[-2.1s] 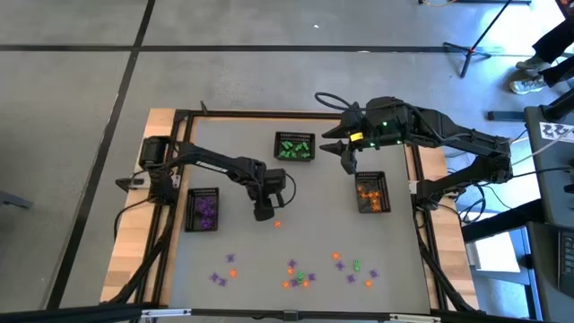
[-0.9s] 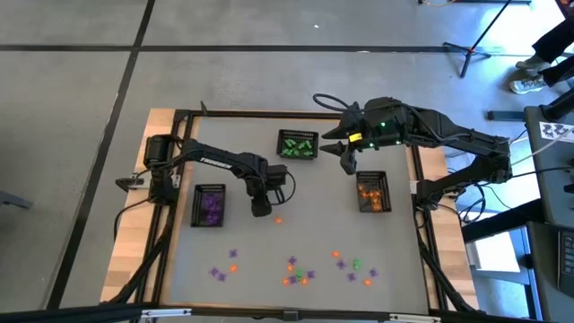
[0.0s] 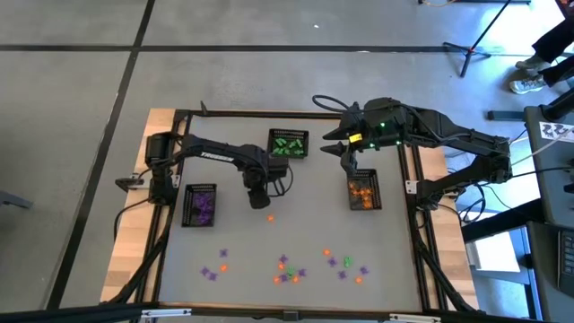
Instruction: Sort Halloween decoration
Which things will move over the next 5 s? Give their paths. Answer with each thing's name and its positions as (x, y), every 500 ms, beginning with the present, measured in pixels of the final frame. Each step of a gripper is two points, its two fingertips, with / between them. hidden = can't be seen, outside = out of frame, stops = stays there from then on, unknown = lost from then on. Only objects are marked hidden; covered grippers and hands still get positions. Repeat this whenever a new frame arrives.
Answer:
small orange pumpkin: (270, 218) (270, 218) (270, 218) (271, 217) (275, 214) (278, 210) (284, 192) (290, 165) (291, 163) (290, 164) (290, 169)
robot's left gripper: (254, 189)/(256, 195) (270, 204)/(269, 211) (271, 217)/(271, 224) (269, 215)/(269, 222) (268, 219)/(269, 222) (271, 221)/(271, 221) (284, 190)/(284, 190) (287, 163)/(287, 163) stops
robot's right gripper: (321, 149)/(324, 139) (324, 152)/(327, 142) (324, 152)/(326, 141) (324, 151)/(326, 141) (324, 151)/(326, 141) (324, 151)/(326, 141) (330, 154)/(331, 143) (306, 168)/(308, 162) (291, 170)/(294, 167) (287, 169)/(290, 166) (288, 170)/(289, 170)

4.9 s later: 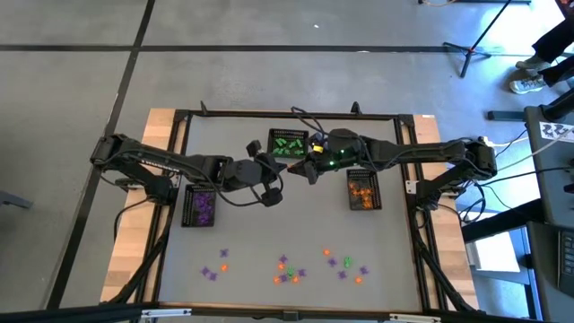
small orange pumpkin: (290, 168) (291, 172) hidden (357, 191) (358, 194) hidden hidden (358, 194) stops
robot's left gripper: (287, 167)/(287, 167) (288, 171)/(288, 172) (287, 166)/(289, 173) (294, 172)/(295, 177) (294, 183)/(295, 189) (286, 200)/(287, 206) (246, 231)/(245, 237) (239, 244)/(237, 251) (254, 225)/(254, 232) (252, 217)/(252, 224) (249, 215)/(249, 222)
robot's right gripper: (288, 170)/(289, 169) (289, 172)/(289, 172) (313, 170)/(313, 170) (367, 184)/(368, 183) (369, 197)/(372, 191) (347, 213)/(348, 205) (336, 230)/(338, 222) (342, 245)/(345, 238) (340, 232)/(342, 223) (334, 235)/(336, 227) (335, 230)/(336, 222)

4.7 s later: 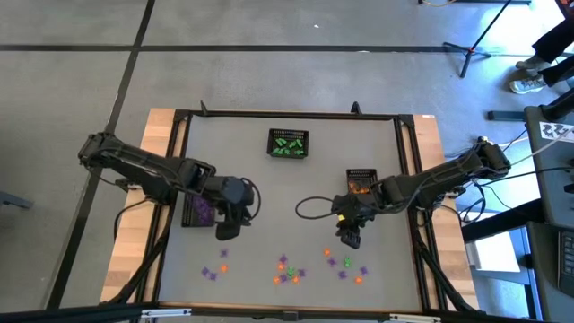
robot's left gripper: (250, 219)/(249, 226) (243, 222)/(242, 229) (225, 240)/(224, 245) (214, 242)/(214, 245) (224, 245)/(222, 252) (222, 248)/(221, 258) (223, 248)/(222, 258) (242, 239)/(241, 249) (201, 209)/(201, 220) (210, 209)/(213, 217) (217, 194)/(221, 202)
robot's right gripper: (336, 236)/(338, 228) (335, 231)/(337, 223) (338, 235)/(340, 227) (334, 239)/(337, 232) (325, 222)/(328, 214) (327, 226)/(330, 218) (328, 230)/(331, 222) (327, 224)/(330, 216) (323, 222)/(327, 214) (317, 219)/(320, 213) (316, 219)/(321, 212)

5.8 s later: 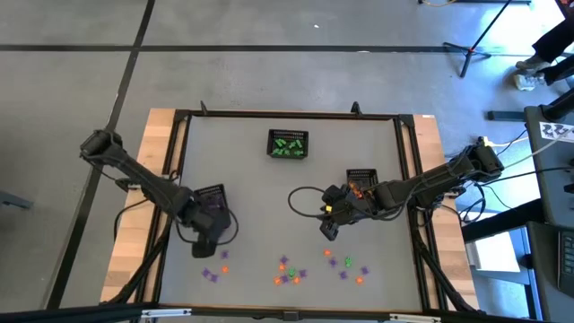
purple toy spider: (224, 254) (224, 254) (224, 254) hidden hidden (224, 254) hidden hidden hidden hidden (219, 231)
black basket of purple spiders: (212, 207) (213, 199) (212, 198) stops
robot's left gripper: (217, 228)/(216, 239) (211, 212)/(213, 223) (221, 209)/(222, 221) (231, 243)/(229, 254) (227, 249)/(226, 260) (222, 248)/(222, 259) (223, 252)/(223, 254) (225, 256)/(225, 256) (218, 241)/(219, 242) (210, 229)/(211, 232) (211, 223)/(211, 226)

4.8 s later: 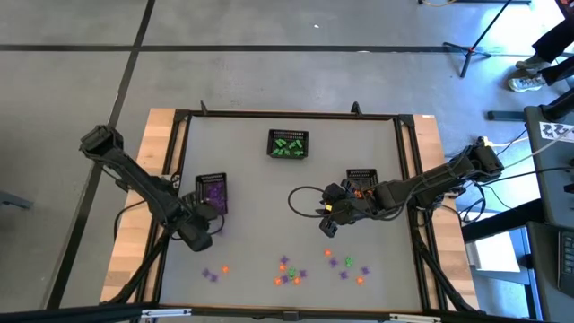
purple toy spider: (220, 231) (218, 231) hidden hidden hidden hidden hidden (213, 201) stops
robot's left gripper: (209, 221)/(210, 224) (219, 230)/(220, 235) (220, 227)/(221, 235) (221, 241)/(221, 248) (219, 245)/(219, 250) (219, 246)/(219, 246) (225, 240)/(225, 240) (210, 193)/(210, 193) (208, 190)/(211, 195) (213, 252)/(211, 258) (206, 270)/(205, 276)

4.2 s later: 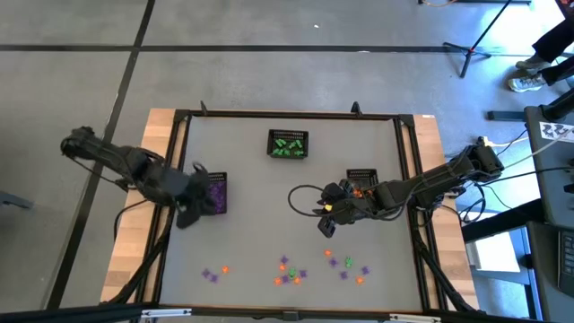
robot's left gripper: (217, 209)/(217, 215) (211, 266)/(209, 273) (206, 269)/(206, 275) (206, 266)/(206, 271) (206, 270)/(205, 274) (206, 272)/(206, 272) (207, 249)/(207, 249) (212, 271)/(211, 276) (214, 267)/(213, 275) (213, 267)/(213, 268) (215, 257)/(215, 257)

